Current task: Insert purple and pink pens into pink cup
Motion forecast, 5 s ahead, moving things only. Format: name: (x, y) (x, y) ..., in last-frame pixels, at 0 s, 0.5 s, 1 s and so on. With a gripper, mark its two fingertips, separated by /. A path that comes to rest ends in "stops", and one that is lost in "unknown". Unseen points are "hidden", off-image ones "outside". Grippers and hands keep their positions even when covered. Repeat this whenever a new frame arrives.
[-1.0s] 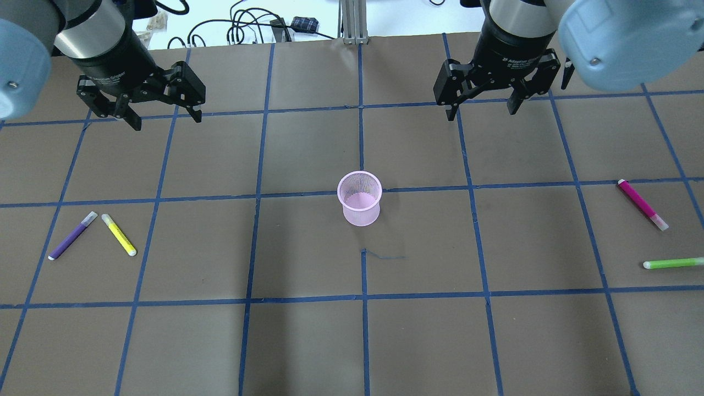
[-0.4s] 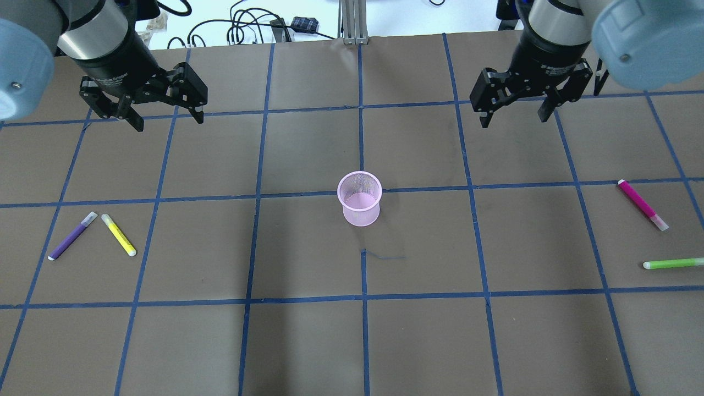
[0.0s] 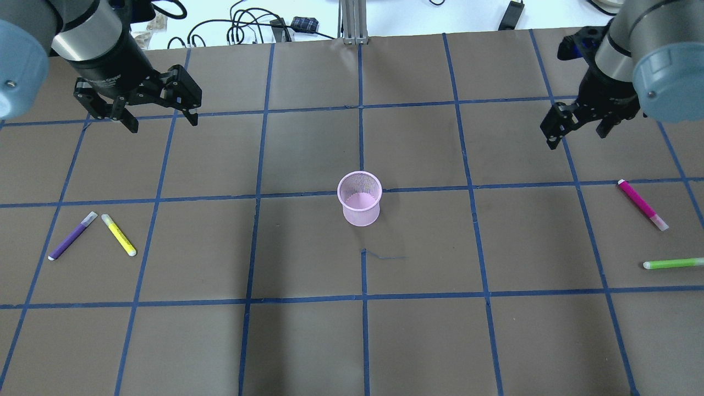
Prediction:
purple pen: (73, 235) (73, 235) (73, 235) (73, 235) (73, 235) (73, 235) (70, 230) (54, 198) (54, 155) (70, 142) (92, 135)
pink pen: (642, 205) (642, 205) (642, 205) (642, 205) (644, 205) (647, 197) (555, 166) (405, 157) (336, 166) (344, 173) (353, 183)
robot's left gripper: (134, 130)/(189, 123) (64, 164)/(115, 167) (19, 182)/(53, 202) (37, 206)/(52, 236) (51, 224)/(64, 253) (59, 233)/(69, 254) (60, 239)/(63, 243) (41, 208)/(43, 213) (43, 162)/(46, 167) (58, 149)/(62, 154) (79, 146)/(83, 151)
robot's right gripper: (553, 145)/(599, 135) (620, 168)/(656, 151) (625, 186)/(653, 167) (619, 193)/(640, 179) (620, 191)/(630, 184) (624, 181)/(629, 178) (540, 147)/(545, 143) (365, 133)/(371, 128) (314, 146)/(321, 140) (320, 145)/(326, 140) (324, 155)/(333, 149)

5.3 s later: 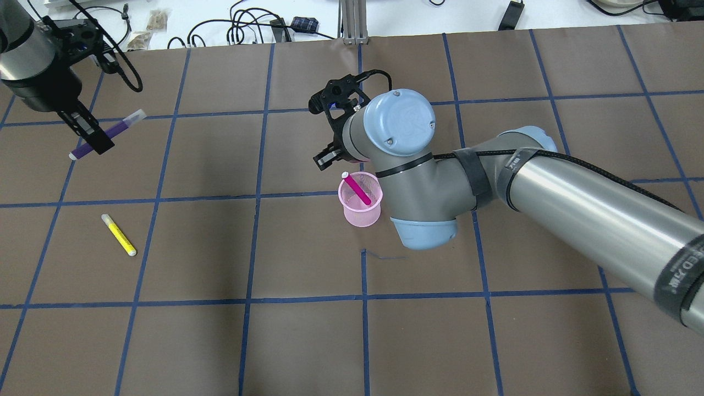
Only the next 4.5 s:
purple pen: (108, 134) hidden hidden hidden hidden hidden hidden hidden hidden (355, 195)
robot's left gripper: (97, 144)/(102, 150) (163, 140)/(168, 146) (259, 159)/(261, 166) (317, 181)/(318, 189) (330, 192)/(330, 200) (336, 190)/(336, 198) (338, 180)/(338, 205) (335, 153)/(338, 199) (247, 104)/(267, 153) (162, 106)/(208, 134)
robot's right gripper: (327, 153)/(346, 141) (383, 126)/(424, 114) (466, 125)/(515, 117) (481, 130)/(535, 122) (483, 129)/(535, 121) (494, 122)/(546, 115) stops

